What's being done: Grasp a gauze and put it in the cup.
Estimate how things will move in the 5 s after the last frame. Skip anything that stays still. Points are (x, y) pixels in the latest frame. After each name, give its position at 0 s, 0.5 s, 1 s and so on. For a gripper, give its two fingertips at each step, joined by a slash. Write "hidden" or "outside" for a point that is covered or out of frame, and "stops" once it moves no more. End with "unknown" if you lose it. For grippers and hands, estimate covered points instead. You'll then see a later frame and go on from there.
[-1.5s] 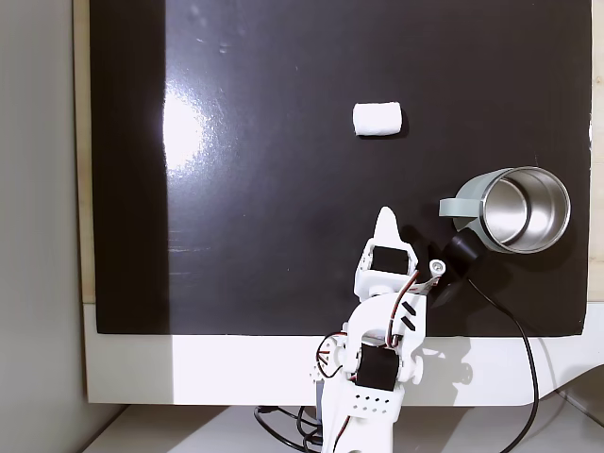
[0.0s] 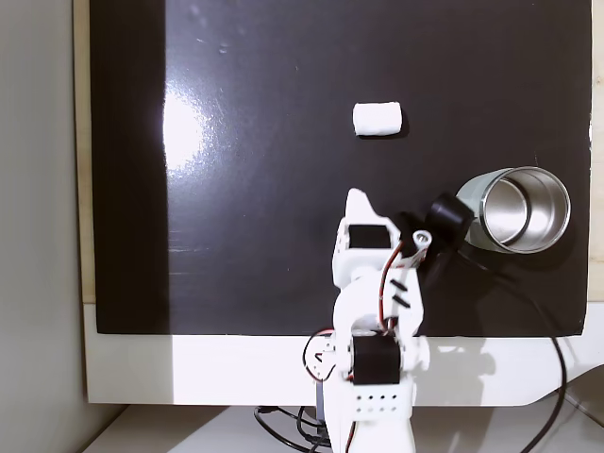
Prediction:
white gauze roll: (377, 119) (377, 119) (377, 119) hidden hidden hidden hidden (417, 163) (490, 193) (509, 210) (528, 226)
gripper: (356, 190)/(356, 190) (365, 162)/(374, 140) (367, 155)/(386, 111) (366, 146)/(383, 106) (366, 142)/(383, 104) (369, 141)/(372, 134) (376, 129)/(380, 121) (416, 168)/(422, 160) (488, 195)/(496, 189) (529, 240)/(539, 236) (525, 231)/(534, 227)

